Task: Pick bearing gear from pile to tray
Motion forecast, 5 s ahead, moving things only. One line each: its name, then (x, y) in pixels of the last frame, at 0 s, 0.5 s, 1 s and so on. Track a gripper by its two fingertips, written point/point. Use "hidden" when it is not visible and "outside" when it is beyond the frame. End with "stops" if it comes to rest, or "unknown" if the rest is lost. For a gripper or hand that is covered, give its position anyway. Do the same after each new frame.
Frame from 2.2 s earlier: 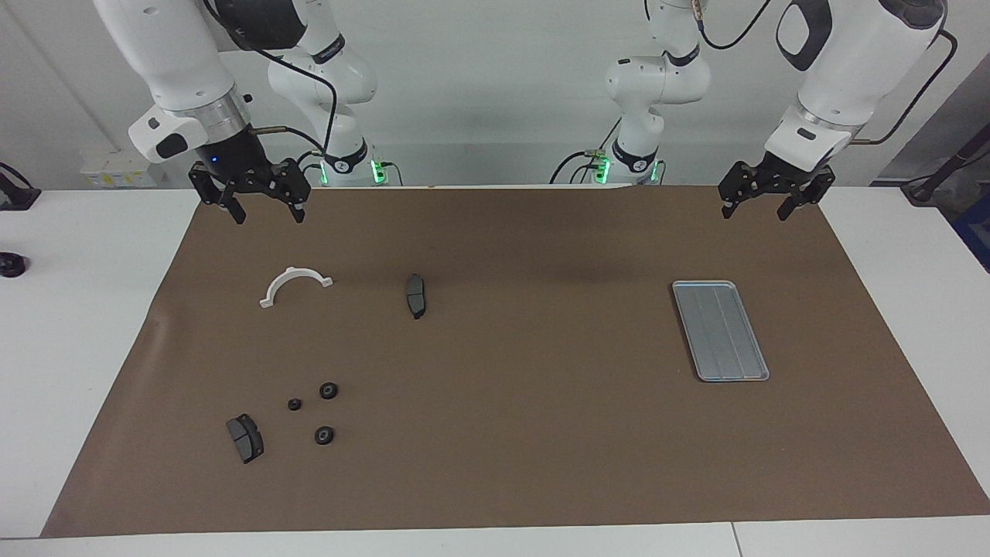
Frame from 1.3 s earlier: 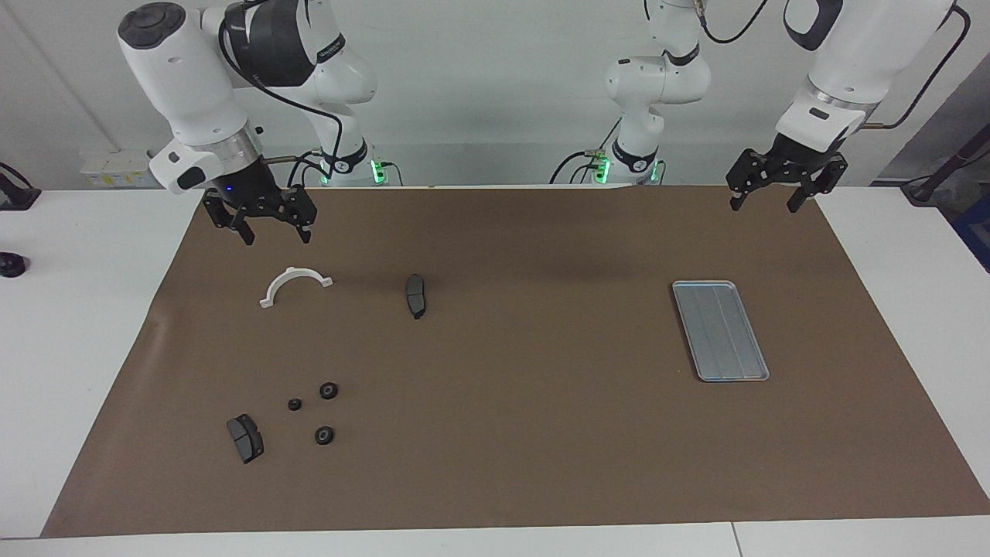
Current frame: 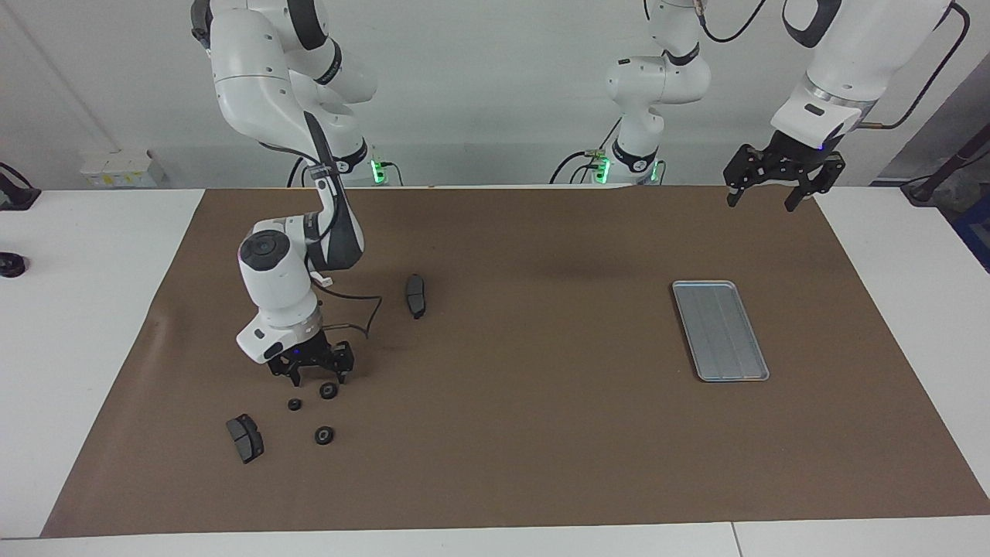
black bearing gear: (328, 390) (328, 392) (348, 399) (428, 394) (515, 359) (569, 334) stops
robot's left gripper: (735, 201)/(789, 205) (737, 200)/(791, 203) (738, 200)/(791, 203) (738, 200)/(791, 203) (735, 200)/(787, 204) (738, 204)/(790, 207) (727, 245)/(772, 239) (615, 321)/(649, 302) (564, 359)/(593, 337) (565, 357)/(588, 339) (569, 351)/(582, 341)
robot's right gripper: (298, 383)/(339, 381) (314, 393)/(334, 392) (324, 397)/(341, 396) (414, 397)/(432, 394) (522, 361)/(537, 353) (562, 335)/(581, 327) (523, 357)/(555, 349) (384, 418)/(420, 413) (300, 440)/(338, 435) (302, 455)/(339, 451) (321, 453)/(353, 448)

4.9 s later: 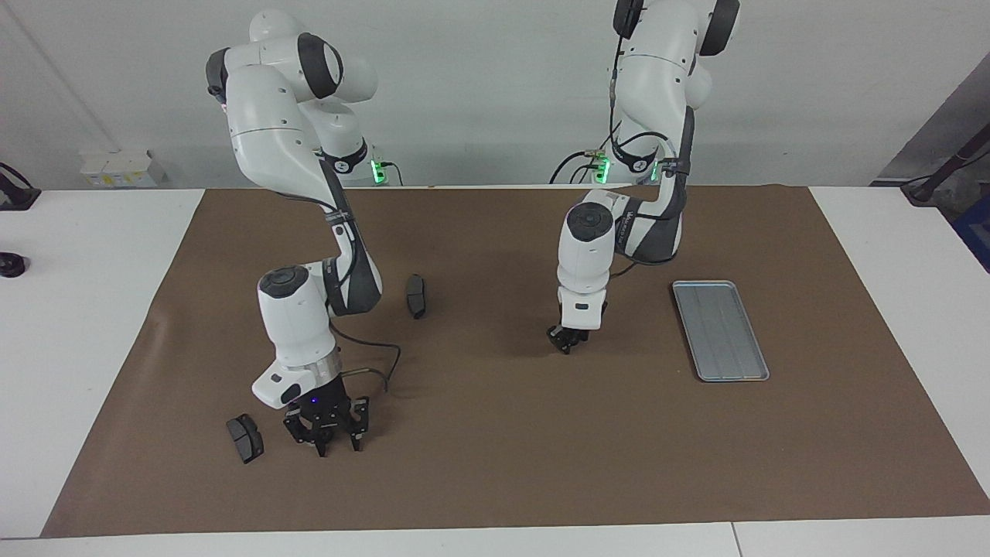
black bearing gear: (568, 340) (591, 335) (684, 311) (715, 305) (698, 301) stops
black bearing gear: (323, 435) (323, 431) (321, 430) (322, 430) (324, 429) (341, 428) (420, 410) (573, 340) (592, 342) stops
robot's left gripper: (566, 353)/(584, 339) (584, 350)/(595, 341) (699, 316)/(711, 310) (713, 311)/(725, 307) (700, 309)/(714, 305) (718, 307)/(755, 297) (731, 279)/(772, 269) (698, 256)/(741, 248) (667, 287)/(707, 276) (613, 335)/(649, 319) (584, 349)/(611, 334)
robot's right gripper: (322, 453)/(355, 448) (314, 448)/(346, 444) (309, 442)/(340, 438) (311, 439)/(336, 435) (314, 438)/(333, 435) (333, 437)/(351, 433) (473, 410)/(489, 402) (574, 347)/(590, 337) (564, 339)/(585, 328) (458, 401)/(480, 393) (346, 421)/(370, 415)

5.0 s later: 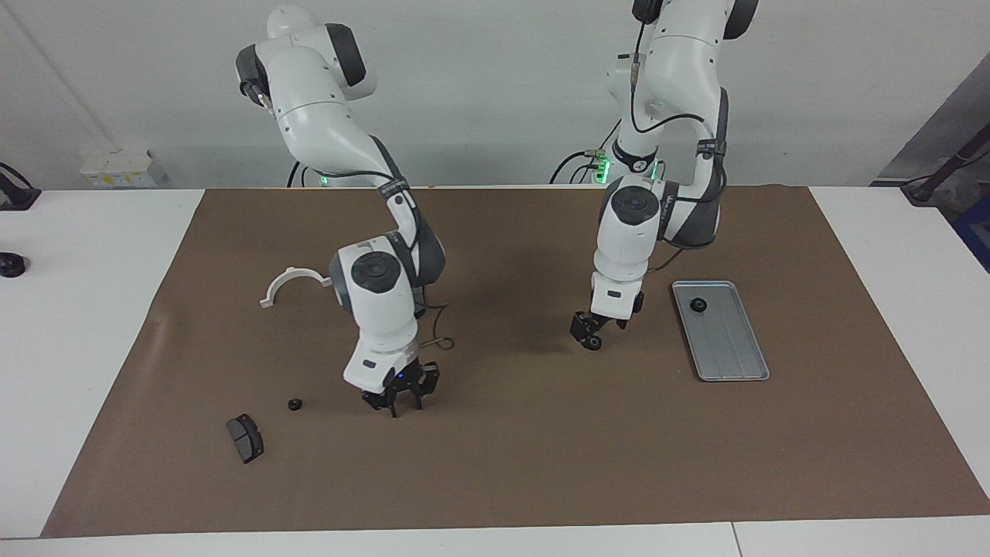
black bearing gear: (592, 342) (592, 342) (609, 337) (639, 330) (750, 300) (737, 302) (725, 306) stops
small black bearing gear: (294, 404) (294, 404) (294, 404) (294, 404) (294, 404) (294, 405) (293, 405) (303, 405) (393, 387) (504, 356) (556, 344)
robot's left gripper: (584, 349)/(612, 333) (584, 350)/(605, 338) (595, 348)/(607, 341) (690, 317)/(704, 310) (751, 304)/(764, 300) (728, 308)/(741, 304) (720, 308)/(749, 299) (744, 285)/(784, 274) (736, 262)/(781, 253) (693, 264)/(738, 254) (693, 287)/(736, 278)
robot's right gripper: (352, 420)/(376, 414) (264, 419)/(291, 412) (253, 418)/(280, 411) (265, 420)/(291, 414) (276, 419)/(302, 414) (278, 414)/(303, 409) (284, 408)/(299, 405) (298, 407)/(311, 404) (386, 392)/(398, 387) (517, 355)/(527, 348) (575, 341)/(584, 335)

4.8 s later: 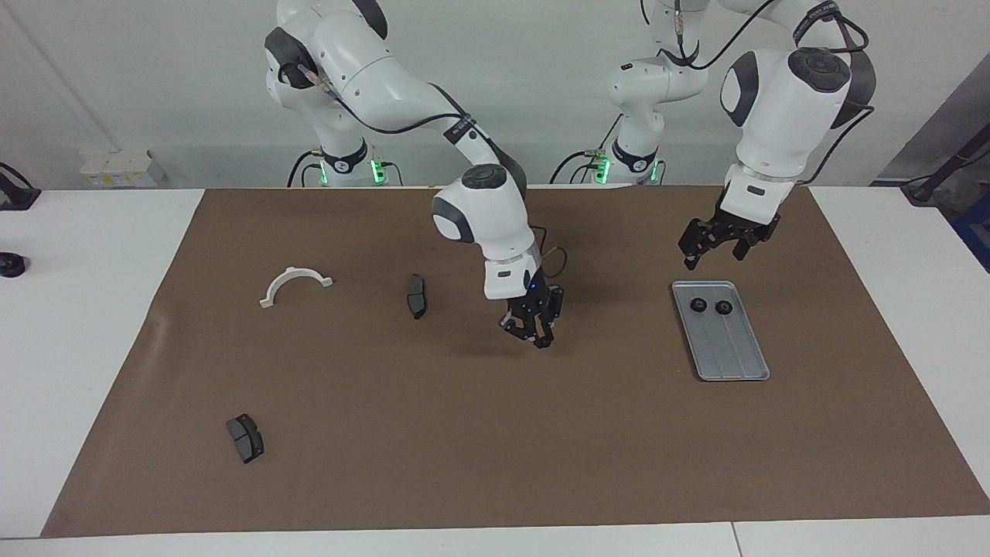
small black bearing gear: (543, 342) (569, 346) (586, 348) (585, 349) (583, 350) (600, 350) (667, 343) (724, 333) (718, 332) stops
robot's left gripper: (694, 270)/(738, 261) (684, 313)/(724, 303) (627, 335)/(662, 321) (574, 356)/(602, 341) (584, 359)/(603, 349) (591, 357)/(600, 353) (679, 342)/(688, 338) (725, 340)/(734, 338) (712, 339)/(734, 334) (707, 312)/(753, 311) (658, 284)/(705, 282)
robot's right gripper: (552, 344)/(561, 338) (583, 334)/(602, 322) (528, 360)/(554, 350) (388, 349)/(418, 344) (325, 276)/(356, 276) (281, 250)/(319, 252) (243, 241)/(300, 245) (183, 246)/(240, 248) (170, 234)/(228, 234) (178, 245)/(237, 244) (205, 248)/(262, 243)

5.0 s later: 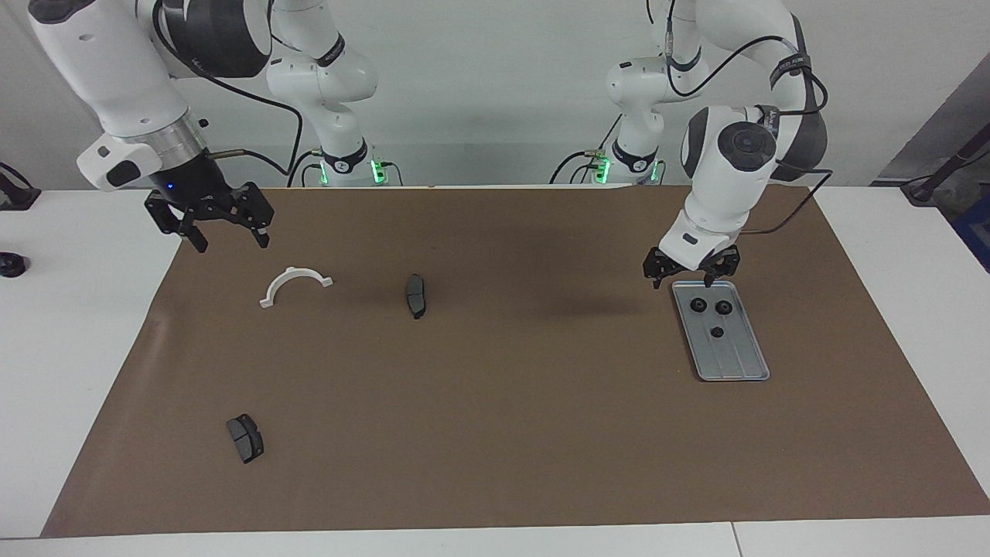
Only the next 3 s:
robot's left gripper: (661, 285)/(708, 283) (697, 262)/(746, 257) (720, 239)/(771, 235) (721, 232)/(772, 230) (729, 215)/(779, 215) (730, 202)/(781, 204) (731, 201)/(782, 202)

